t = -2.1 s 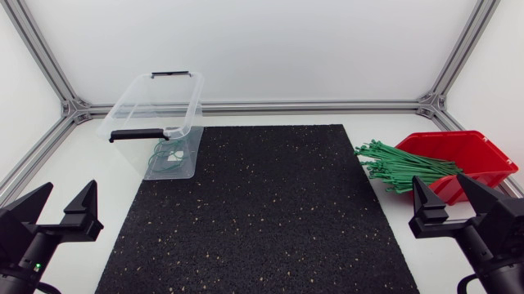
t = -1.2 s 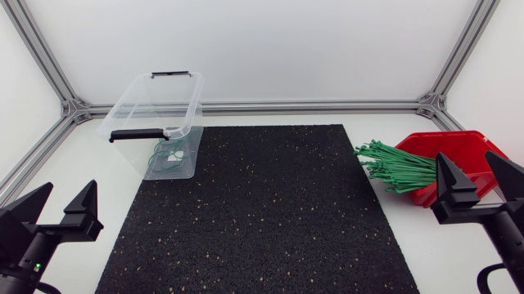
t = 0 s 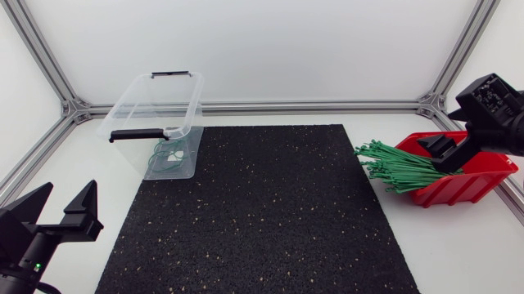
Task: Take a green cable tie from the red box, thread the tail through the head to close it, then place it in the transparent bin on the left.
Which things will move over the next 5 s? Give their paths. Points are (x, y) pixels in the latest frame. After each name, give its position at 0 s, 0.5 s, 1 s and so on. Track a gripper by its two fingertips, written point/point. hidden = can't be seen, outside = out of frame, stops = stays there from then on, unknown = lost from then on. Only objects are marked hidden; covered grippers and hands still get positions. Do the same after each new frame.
green cable tie: (416, 173) (416, 173) (416, 173) (416, 173) (416, 173) (416, 172) (417, 170) (428, 154) (440, 135) (434, 101) (369, 105)
robot's right gripper: (413, 144)/(448, 117) (398, 176)/(409, 148) (388, 182)/(390, 167) (382, 183)/(383, 175) (383, 182)/(384, 175) (383, 181)/(383, 176) (384, 172)/(384, 171) (396, 149)/(396, 149) (423, 92)/(423, 92) (442, 24)/(442, 24) (351, 44)/(351, 44)

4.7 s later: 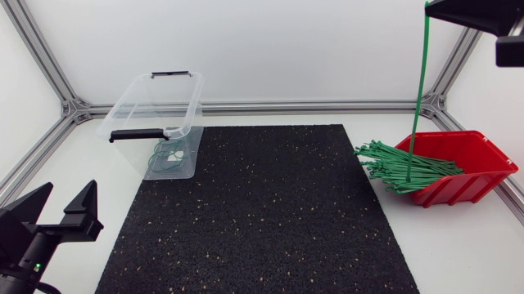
green cable tie: (420, 94) (335, 113) (254, 129) (198, 137) (183, 161) (228, 177) (278, 232) (273, 238) (269, 243) stops
robot's right gripper: (424, 12)/(424, 12) (311, 51)/(312, 51) (227, 63)/(228, 62) (174, 75)/(175, 75) (162, 99)/(163, 98) (235, 121)/(236, 120) (286, 157)/(286, 157) (293, 153)/(294, 152) (291, 172)/(305, 151) (294, 227)/(285, 191) (294, 272)/(274, 243)

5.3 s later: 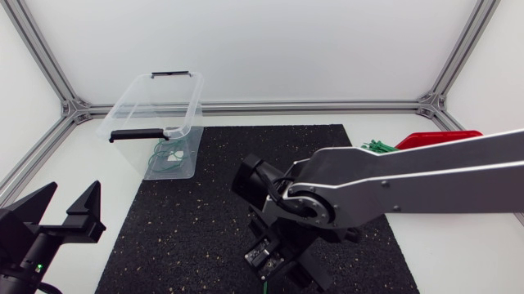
green cable tie: (269, 243) (269, 243) (269, 243) (268, 244) (266, 246) (273, 248) (276, 244) (273, 232) (272, 223) stops
robot's right gripper: (285, 276)/(263, 248) (279, 270)/(260, 251) (276, 269)/(269, 262) (273, 267)/(263, 258) (268, 264)/(250, 248) (267, 268)/(256, 260) (265, 266)/(264, 265) (247, 240)/(246, 239) (243, 232)/(242, 231) (245, 223)/(245, 222) (243, 226)/(243, 224)

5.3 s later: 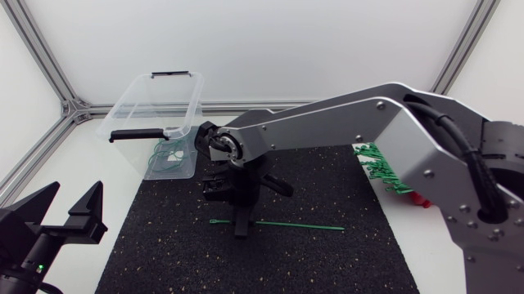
green cable tie: (276, 224) (276, 224) (276, 224) (276, 224) (276, 224) (276, 224) (276, 230) (280, 239) (282, 219) (284, 198) (284, 174)
robot's left gripper: (61, 183)/(106, 183) (62, 184)/(108, 184) (79, 179)/(122, 183) (121, 172)/(154, 180) (128, 170)/(159, 183) (128, 170)/(159, 184) (128, 170)/(159, 184) (128, 170)/(159, 184) (128, 170)/(160, 184) (149, 154)/(175, 166) (162, 139)/(181, 142)
robot's right gripper: (242, 230)/(244, 215) (245, 232)/(247, 209) (235, 231)/(237, 206) (226, 234)/(228, 211) (232, 229)/(234, 210) (231, 233)/(232, 218) (229, 239)/(229, 233) (232, 252)/(232, 251) (236, 237)/(237, 236) (242, 177)/(242, 177) (244, 144)/(244, 144)

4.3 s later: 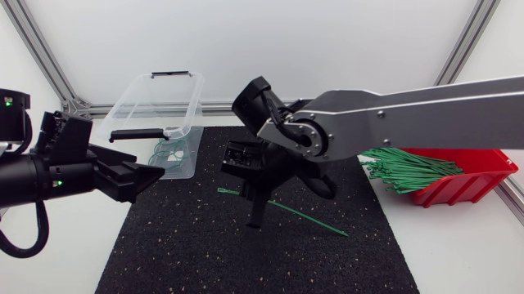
green cable tie: (283, 207) (284, 183) (285, 159) (271, 149) (257, 138) (246, 133) (233, 134) (225, 135) stops
robot's left gripper: (138, 160)/(167, 174) (158, 145)/(179, 150) (168, 127)/(185, 127) (185, 111)/(200, 104) (196, 100)/(209, 88) (194, 92)/(206, 78) (193, 90)/(202, 77) (189, 86)/(197, 73) (193, 84)/(199, 74) (192, 82)/(197, 74) (192, 80)/(195, 74)
robot's right gripper: (239, 198)/(240, 197) (247, 158)/(247, 157) (244, 134)/(244, 134) (230, 120)/(230, 119) (221, 91)/(221, 91) (213, 88)/(214, 88) (202, 100)/(203, 99) (190, 91)/(191, 91) stops

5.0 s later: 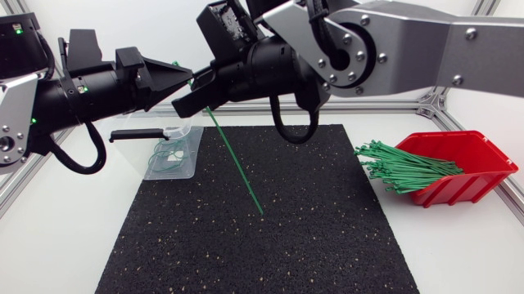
green cable tie: (223, 135) (223, 134) (222, 136) (220, 140) (219, 140) (215, 141) (211, 143) (210, 151) (205, 157) (205, 161) (208, 161)
robot's left gripper: (192, 80)/(195, 74) (192, 78)/(193, 75) (192, 78)/(192, 77) (190, 83)/(190, 83) (187, 81)/(187, 81) (189, 82)/(189, 81) (189, 81)/(189, 81) (192, 92)/(192, 92) (190, 92)/(190, 92) (194, 97)/(194, 97) (198, 92)/(198, 92)
robot's right gripper: (190, 90)/(191, 90) (190, 89)/(191, 88) (190, 88)/(191, 88) (187, 92)/(202, 84) (202, 94)/(221, 84) (193, 107)/(213, 96) (191, 112)/(211, 99) (219, 116)/(238, 96) (262, 165)/(275, 128) (278, 173)/(293, 128) (282, 170)/(290, 129)

